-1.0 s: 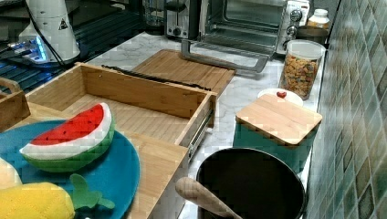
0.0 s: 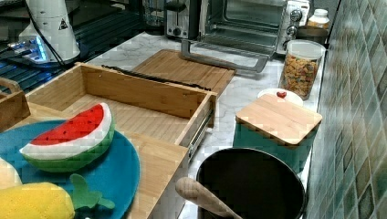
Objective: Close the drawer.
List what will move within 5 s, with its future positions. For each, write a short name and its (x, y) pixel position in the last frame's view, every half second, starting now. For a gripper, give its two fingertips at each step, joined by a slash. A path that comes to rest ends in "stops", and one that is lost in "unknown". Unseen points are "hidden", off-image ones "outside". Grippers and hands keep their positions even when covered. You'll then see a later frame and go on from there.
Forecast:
wooden drawer with black handle: (128, 111) (128, 111) (128, 111) (128, 111) (128, 111) (128, 111) (128, 111) (127, 114) (120, 120) (106, 134) (86, 154)
black robot gripper: outside outside outside (210, 38)/(213, 37) (195, 56)/(198, 55) (184, 72)/(187, 71) (178, 84)/(182, 83) (174, 86)/(177, 85) (166, 93)/(170, 92) (153, 107)/(157, 106) (136, 126)/(140, 125)

